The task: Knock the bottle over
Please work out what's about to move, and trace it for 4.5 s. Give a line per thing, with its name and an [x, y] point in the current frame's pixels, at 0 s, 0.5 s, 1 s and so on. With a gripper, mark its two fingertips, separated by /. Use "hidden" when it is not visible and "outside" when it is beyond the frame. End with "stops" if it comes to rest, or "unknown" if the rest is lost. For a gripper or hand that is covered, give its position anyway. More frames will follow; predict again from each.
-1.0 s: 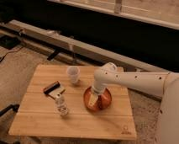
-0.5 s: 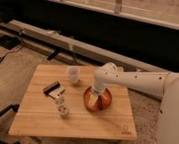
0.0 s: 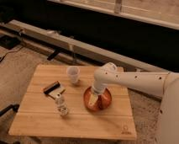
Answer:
robot's right gripper: [90, 106]/[95, 91] [90, 106]/[95, 91] [90, 106]/[95, 91] [90, 106]/[95, 91] [85, 102]/[88, 85] [78, 102]/[78, 83] [68, 110]/[66, 91] [63, 111]/[60, 92] [57, 105]/[55, 86] [55, 101]/[53, 83]

